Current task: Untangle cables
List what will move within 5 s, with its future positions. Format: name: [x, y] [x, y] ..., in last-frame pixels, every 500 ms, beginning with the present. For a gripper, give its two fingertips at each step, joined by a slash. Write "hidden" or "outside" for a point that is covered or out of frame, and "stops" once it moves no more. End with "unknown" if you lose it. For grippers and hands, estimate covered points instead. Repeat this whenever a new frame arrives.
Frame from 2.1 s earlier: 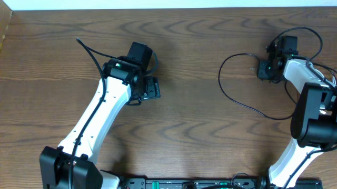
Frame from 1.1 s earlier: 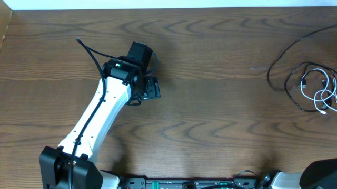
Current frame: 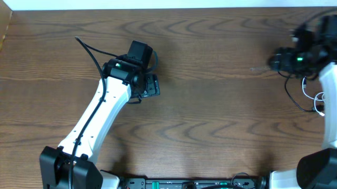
robot's left gripper: [133, 93]/[154, 89] [113, 108]/[135, 104] [111, 122]/[133, 117] [101, 127]/[123, 120] stops
robot's right gripper: [269, 62]/[289, 65] [243, 93]/[269, 95] [245, 104]/[271, 107] [252, 105]/[282, 106] [252, 106]/[282, 107] [258, 97]/[289, 98] [254, 99]/[285, 97] [254, 100]/[285, 98] [247, 106]/[277, 102] [246, 107]/[276, 103] [248, 107]/[279, 103]

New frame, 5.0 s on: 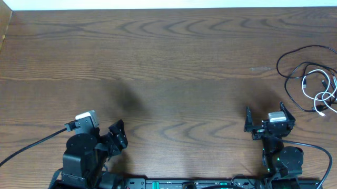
robot's left gripper: [99, 128]/[122, 121] [99, 128]/[122, 121] [99, 128]/[122, 121] [99, 128]/[122, 121] [95, 129]/[117, 122] [93, 114]/[114, 109] [92, 104]/[116, 102] [99, 107]/[122, 107] stops
robot's right gripper: [248, 107]/[279, 103] [253, 105]/[284, 105] stops

